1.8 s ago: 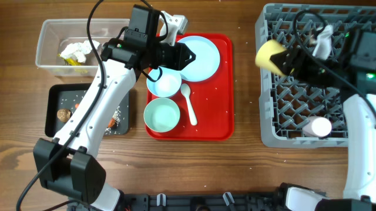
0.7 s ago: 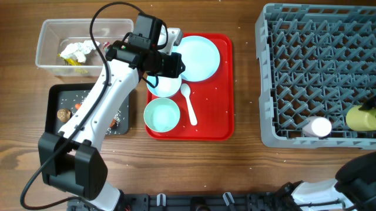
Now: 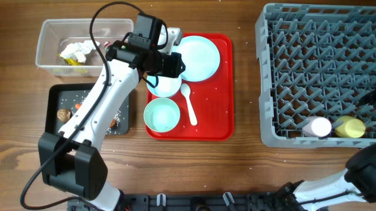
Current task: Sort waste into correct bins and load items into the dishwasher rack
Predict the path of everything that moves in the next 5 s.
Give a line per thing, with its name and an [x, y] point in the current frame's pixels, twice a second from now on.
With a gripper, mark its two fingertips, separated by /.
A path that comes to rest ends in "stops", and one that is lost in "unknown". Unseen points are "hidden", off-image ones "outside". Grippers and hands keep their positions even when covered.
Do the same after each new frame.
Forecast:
light blue bowl: [164, 81] [164, 81] [164, 81] [164, 81] [164, 81] [164, 81] [166, 79] [245, 42] [318, 30] [305, 29] [302, 30]
robot's left gripper: [180, 67]/[184, 68] [173, 70]/[182, 71] [151, 73]/[161, 74] [126, 73]/[136, 70] [126, 73]/[137, 70] [126, 73]/[137, 70] [126, 73]/[137, 70] [117, 75]/[146, 68] stops
robot's right gripper: [359, 105]/outside [293, 57]/[323, 68] [249, 50]/[276, 56] [179, 66]/[196, 68] [181, 74]/[192, 76] [177, 75]/[187, 77] [180, 81]/[180, 81] [269, 39]/[270, 39] [327, 31]/[327, 31] [317, 25]/[317, 24] [307, 24]/[307, 24]

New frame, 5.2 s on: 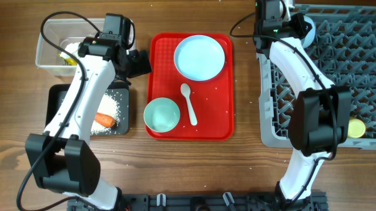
light blue bowl: [304, 31] [301, 33] [300, 31] [298, 28] [298, 27] [287, 25] [286, 26] [287, 25] [295, 23] [302, 21] [308, 19]
robot's right gripper: [310, 26]/[310, 26] [297, 32]/[307, 25] [279, 36]/[294, 24] [271, 27]/[299, 31] [305, 32]/[317, 40] [309, 39]/[309, 39] [309, 18]/[325, 27] [291, 36]/[294, 38] [321, 31]/[321, 31] [321, 15]/[321, 15] [314, 13]/[314, 13]

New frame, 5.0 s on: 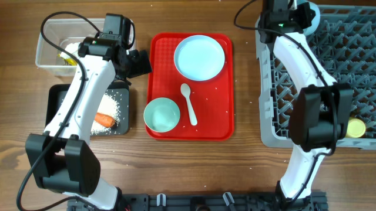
light blue bowl: [308, 19] [297, 24] [278, 40] stops
mint green bowl: [162, 115] [162, 115] [162, 115] [162, 115] [167, 107] [189, 73] hidden [316, 60] [316, 62] [309, 64] [295, 68]
robot's right gripper: [314, 13]/[314, 13] [300, 13]/[302, 12] [264, 23]/[280, 9] [194, 69]/[211, 64] [171, 111]/[178, 111] [210, 75]/[211, 75] [326, 59]/[326, 59] [320, 51]/[320, 51] [317, 51]/[317, 51] [306, 55]/[307, 55] [285, 62]/[294, 47]

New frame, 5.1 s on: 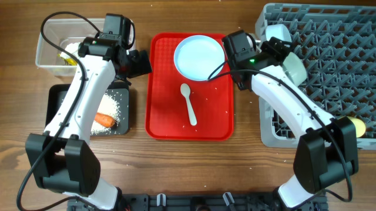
mint green bowl: [293, 69] [282, 83] hidden hidden [281, 84] stops
light blue plate: [199, 57] [199, 57] [199, 57] [195, 62] [189, 68] [190, 69] [239, 30] [317, 25] [323, 22] [313, 31] [315, 33]
white plastic spoon: [189, 104] [189, 104] [189, 104] [187, 115] [184, 130] stops
robot's right gripper: [282, 63]/[292, 45] [265, 47]/[291, 36] [205, 57]/[230, 61] [211, 76]/[217, 80] [213, 76]/[214, 76] [213, 77]/[213, 78] [273, 39]/[273, 39] [363, 22]/[363, 22] [360, 15]/[360, 15] [334, 18]/[350, 15] [280, 19]/[316, 19]

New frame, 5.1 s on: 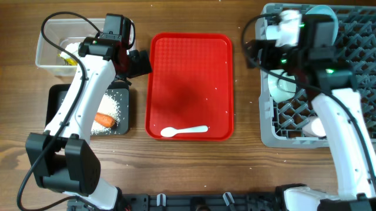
white plastic spoon: [184, 131] [184, 131] [184, 131] [184, 130] [186, 127] [193, 120] [211, 104] [215, 101] [213, 99] [271, 99] [345, 100]
robot's right gripper: [242, 50]/[271, 48] [184, 123]/[205, 110] [191, 138]/[206, 122] [195, 135]/[203, 125] [197, 138]/[204, 130] [200, 133]/[203, 130] [216, 113]/[219, 112] [210, 95]/[221, 94] [211, 89]/[212, 89] [232, 77]/[232, 77] [371, 96]/[372, 97]

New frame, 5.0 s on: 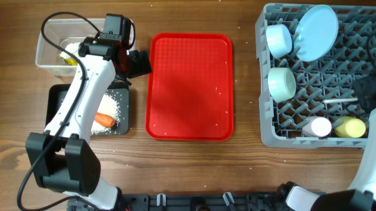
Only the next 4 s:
white plastic spoon: [345, 100] [331, 115] stops
robot's left gripper: [117, 76]/[146, 68] [117, 76]/[146, 68] [117, 76]/[146, 68] [117, 76]/[146, 69] [117, 76]/[146, 69] [117, 76]/[146, 69] [115, 69]/[144, 61] [95, 91]/[126, 88] [98, 113]/[127, 111]
robot's right gripper: [371, 96]/[372, 97] [361, 99]/[366, 111] [287, 76]/[320, 81] [280, 77]/[315, 77] [264, 108]/[294, 106] stops

